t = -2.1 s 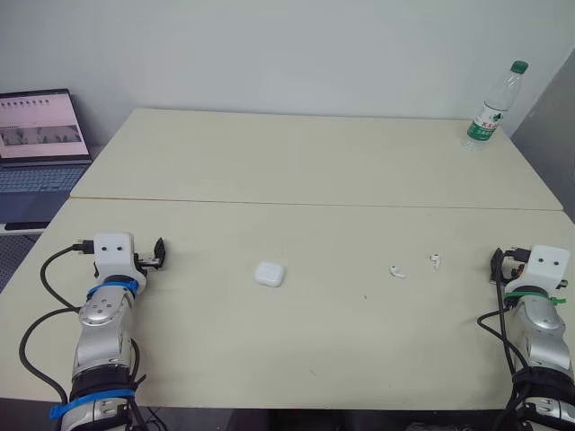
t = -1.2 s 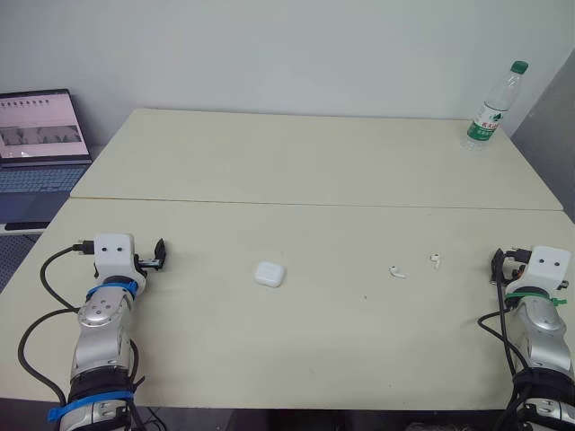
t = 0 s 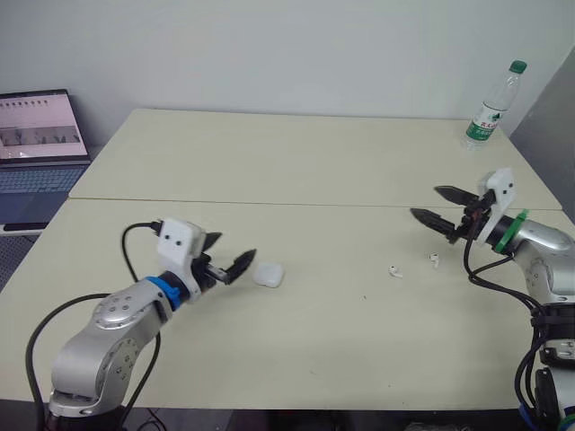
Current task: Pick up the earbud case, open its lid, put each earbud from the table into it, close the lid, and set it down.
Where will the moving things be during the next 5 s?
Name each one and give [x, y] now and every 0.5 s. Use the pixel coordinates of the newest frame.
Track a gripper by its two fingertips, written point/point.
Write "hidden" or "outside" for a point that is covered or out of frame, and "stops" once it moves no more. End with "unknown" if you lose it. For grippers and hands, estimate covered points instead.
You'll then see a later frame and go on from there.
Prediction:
white earbud case: [270, 274] [270, 274] [270, 272] [280, 255] [300, 217] [303, 215] [304, 213] [307, 217] [305, 226] [296, 227] [295, 227]
left gripper: [256, 250]/[222, 233] [294, 281]/[261, 263] [288, 279]/[258, 264] [289, 263]/[271, 245] [300, 234]/[301, 200] [302, 233]/[305, 198] [307, 234]/[305, 195] [303, 233]/[299, 190] [289, 229]/[288, 194] [288, 234]/[291, 210] [290, 235]/[295, 214]
right gripper: [410, 209]/[433, 188] [358, 259]/[362, 223] [354, 262]/[355, 224] [335, 251]/[340, 218] [288, 230]/[302, 208] [282, 231]/[300, 208] [290, 222]/[300, 210] [295, 226]/[304, 214] [295, 234]/[306, 219] [287, 237]/[299, 219] [286, 237]/[297, 219]

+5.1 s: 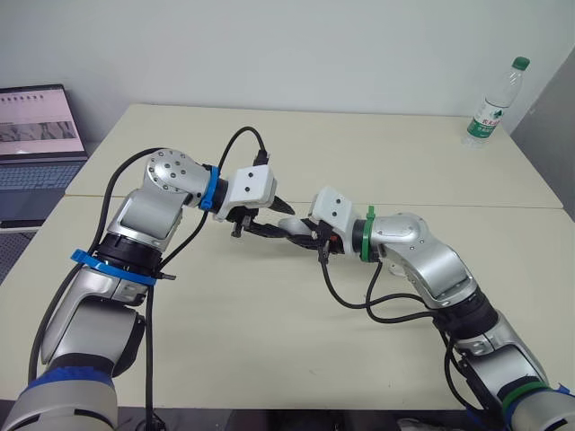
white earbud case: [295, 227] [298, 226] [300, 205] [310, 201] [313, 211] [314, 219] [315, 220] [312, 216] [291, 200] [283, 196] [287, 194]
white earbud: [396, 272] [396, 272] [396, 272] [396, 272] [396, 272] [396, 272] [396, 272] [396, 272] [396, 272] [396, 270] [413, 273]
left gripper: [291, 234]/[296, 214] [294, 233]/[294, 217] [300, 213]/[294, 202] [311, 210]/[301, 202] [315, 221]/[304, 212] [316, 228]/[305, 218] [317, 231]/[306, 221] [314, 228]/[302, 218] [296, 212]/[282, 204] [290, 208]/[274, 202] [294, 206]/[279, 200]
right gripper: [286, 237]/[297, 219] [284, 240]/[295, 216] [302, 227]/[316, 190] [304, 208]/[320, 165] [312, 211]/[326, 168] [320, 218]/[331, 176] [319, 216]/[331, 176] [333, 213]/[347, 178] [374, 257]/[388, 229] [387, 280]/[398, 260] [404, 277]/[407, 268]

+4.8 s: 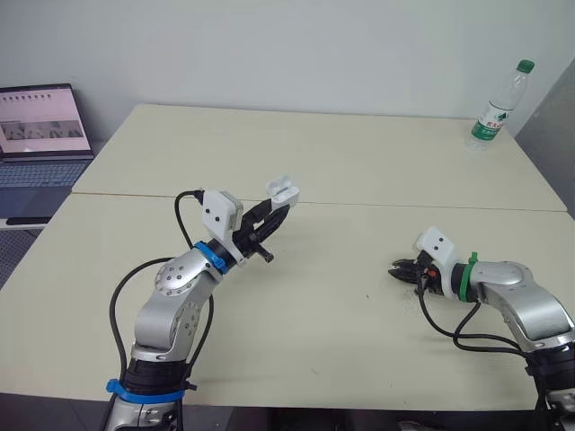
white earbud case: [283, 193] [294, 192] [302, 172] [298, 175] [299, 174] [298, 176] [296, 178] [295, 180] [298, 173] [303, 171] [303, 173]
white earbud: [396, 268] [445, 281] [521, 297] [517, 298] [524, 303] [455, 252] [385, 202] [316, 152] [299, 154] [300, 165] [301, 172]
left gripper: [290, 205]/[274, 198] [300, 204]/[285, 198] [309, 186]/[293, 180] [306, 188]/[290, 182] [307, 187]/[291, 181] [306, 189]/[290, 182] [304, 190]/[288, 184] [303, 192]/[287, 186] [307, 184]/[291, 178] [312, 184]/[296, 178] [311, 187]/[296, 180]
right gripper: [387, 271]/[392, 263] [436, 286]/[438, 276] [513, 304]/[511, 294] [508, 304]/[505, 288] [514, 309]/[510, 291] [446, 255]/[445, 240] [377, 201]/[380, 189] [309, 147]/[314, 138] [290, 151]/[299, 144] [292, 163]/[301, 156] [292, 171]/[303, 163]

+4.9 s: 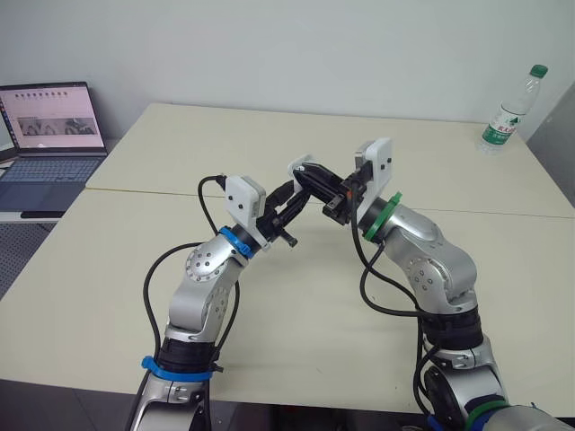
white earbud case: [304, 173] [302, 172] [301, 174] [301, 176] [301, 178] [305, 180] [310, 182] stops
white earbud: [301, 171] [299, 175] [299, 177] [298, 179] [298, 181] [302, 183] [306, 185] stops
white earbud: hidden hidden hidden hidden hidden hidden [501, 303] [512, 312] [520, 318] stops
left gripper: [312, 187]/[296, 180] [309, 187]/[294, 180] [308, 188]/[293, 181] [308, 189]/[292, 183] [308, 191]/[293, 184] [313, 193]/[297, 186] [317, 194]/[301, 188] [319, 197]/[303, 191] stops
right gripper: [293, 171]/[302, 163] [288, 175]/[306, 162] [340, 205]/[356, 195] [392, 235]/[406, 228] [440, 263]/[451, 258] [468, 284]/[473, 276] [496, 305]/[495, 293] [511, 318]/[507, 305] [516, 325]/[511, 308] stops

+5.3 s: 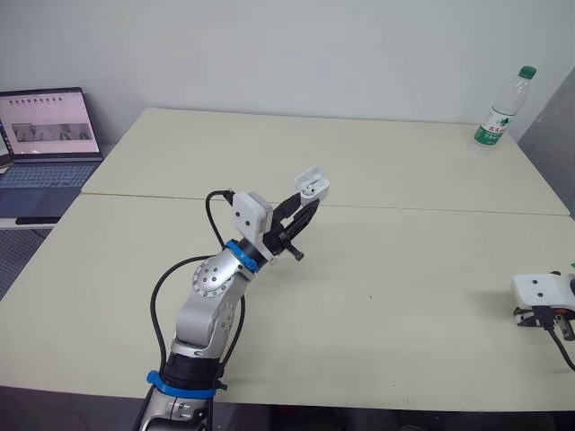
white earbud case: [312, 186] [312, 181] [313, 175] [312, 173] [313, 173] [315, 174] [318, 177] [327, 189] [333, 198] [334, 204] [335, 210]
white earbud: [308, 189] [308, 183] [308, 178] [307, 176] [309, 177] [310, 177] [314, 181] [323, 191] hidden hidden hidden
white earbud: [521, 318] [435, 242] [349, 165] [328, 159] [324, 162] [323, 165] [324, 174] [333, 187] hidden hidden hidden
left gripper: [320, 199]/[304, 192] [320, 194]/[304, 187] [320, 188]/[304, 182] [320, 185]/[304, 179] [321, 186]/[305, 180] [323, 187]/[306, 181] [326, 191]/[309, 184] [333, 203]/[317, 194] [337, 211]/[322, 201] [337, 214]/[323, 204] [338, 218]/[324, 208]
right gripper: [517, 324]/[513, 313] [429, 244]/[431, 235] [342, 163]/[349, 156] [320, 157]/[328, 149] [317, 160]/[325, 151] [318, 165]/[326, 154] [318, 169]/[329, 154] [338, 158]/[348, 146] [348, 158]/[354, 151] [342, 171]/[347, 165] [335, 184]/[340, 179]

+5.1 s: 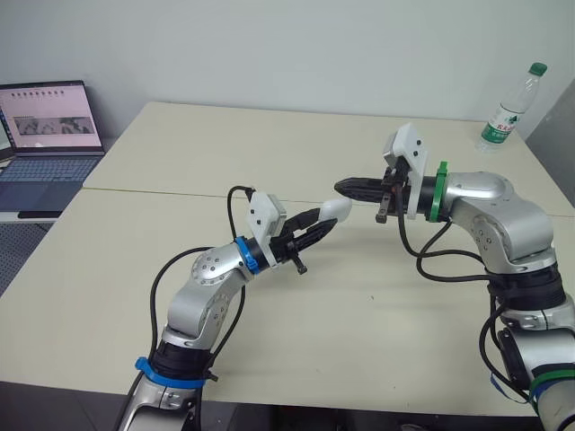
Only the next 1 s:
white earbud case: [335, 211] [319, 219] [323, 256]
left gripper: [338, 218]/[324, 208] [323, 225]/[314, 221] [326, 257]/[320, 256]
right gripper: [334, 187]/[339, 182] [352, 227]/[360, 192] [350, 261]/[356, 215]

